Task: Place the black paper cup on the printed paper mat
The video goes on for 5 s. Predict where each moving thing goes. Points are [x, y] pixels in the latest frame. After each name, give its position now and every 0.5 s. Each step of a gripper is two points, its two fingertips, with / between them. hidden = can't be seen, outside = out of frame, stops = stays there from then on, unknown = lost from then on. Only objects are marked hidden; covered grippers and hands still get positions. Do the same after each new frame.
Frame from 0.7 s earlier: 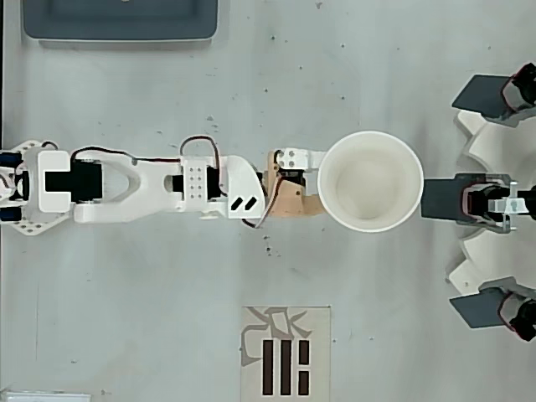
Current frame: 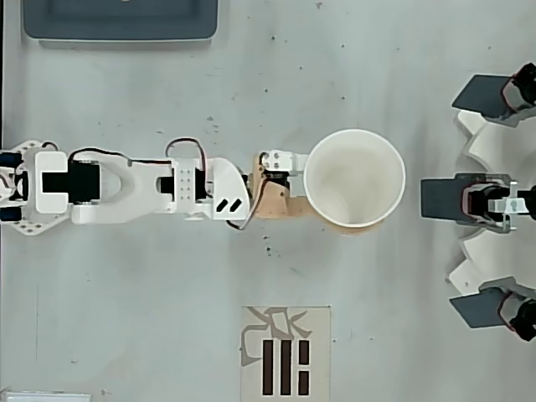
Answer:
black paper cup with white interior: [353, 181] [323, 185] [290, 189] [255, 194] [231, 212] [237, 271] [243, 331] [260, 361] [281, 384] stops
gripper: [355, 190]/[355, 190] [329, 190]/[329, 190] [296, 191]/[296, 188] [257, 191]/[257, 191] [241, 212]/[241, 212] [239, 269]/[239, 269] [250, 325]/[250, 325] [272, 366]/[272, 366] [289, 379]/[289, 379] [291, 382]/[291, 382] [289, 378]/[289, 378]

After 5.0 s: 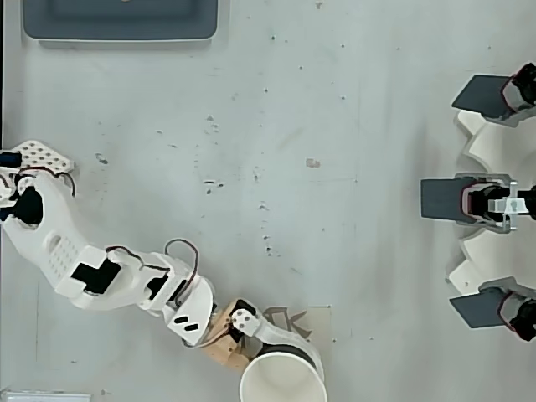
gripper: [289, 378]/[289, 378] [280, 394]/[300, 369] [270, 397]/[297, 365] [252, 392]/[286, 353] [225, 379]/[260, 340] [211, 347]/[241, 305] [235, 274]/[247, 237] [255, 220]/[256, 206] [300, 196]/[300, 190] [346, 194]/[346, 187] [368, 193]/[368, 190]

